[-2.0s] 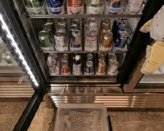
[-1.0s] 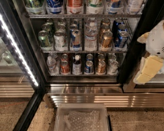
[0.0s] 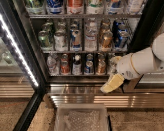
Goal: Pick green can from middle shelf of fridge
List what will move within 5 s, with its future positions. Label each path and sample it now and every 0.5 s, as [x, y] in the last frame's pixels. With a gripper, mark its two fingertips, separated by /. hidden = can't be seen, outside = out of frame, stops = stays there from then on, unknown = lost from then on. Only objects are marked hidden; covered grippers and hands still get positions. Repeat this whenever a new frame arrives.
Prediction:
robot gripper: [111, 59]/[101, 90] [109, 57]/[99, 87] [100, 50]/[90, 77] [93, 44]/[84, 70] [92, 45]/[83, 70] [91, 46]/[83, 69] [81, 48]/[75, 70] [69, 50]/[64, 69] [60, 49]/[57, 67] [54, 45]/[51, 64] [52, 42]/[49, 62]

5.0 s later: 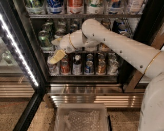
white and green soda can: [61, 39] [61, 40] [61, 40] [61, 40] [61, 40] [61, 40] [61, 40] [62, 38] [64, 37] [63, 37] [61, 38]
robot gripper: [52, 42]/[49, 62] [55, 42]/[48, 65] [58, 43]/[46, 70] [58, 45]/[47, 68] [55, 44]/[44, 66] [51, 41]/[40, 63] [49, 40]/[39, 61] [50, 39]/[40, 60] [52, 37]/[40, 57] [51, 36]/[39, 56] [50, 36]/[36, 57]

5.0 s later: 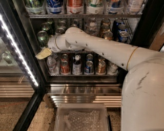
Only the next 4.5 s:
green soda can: [44, 40] [42, 40] [42, 41] [41, 41] [41, 41] [40, 41] [39, 40] [49, 39] [58, 38] [64, 38]
green soda can: [47, 32] [47, 32] [47, 32] [47, 32] [47, 32] [47, 33] [47, 34] [46, 36] [45, 39] [45, 40]
green soda can: [51, 27] [51, 27] [51, 27] [51, 27] [51, 27] [50, 27] [50, 28] [49, 30] [48, 32] [48, 34]
robot gripper: [50, 36]/[36, 57] [48, 35]/[33, 54] [46, 34]/[34, 50] [46, 34]/[35, 46] [46, 34]/[36, 45] [44, 33]/[35, 45] [41, 31]/[34, 44] [51, 30]/[42, 43] [61, 29]/[51, 42] [68, 28]/[56, 42]

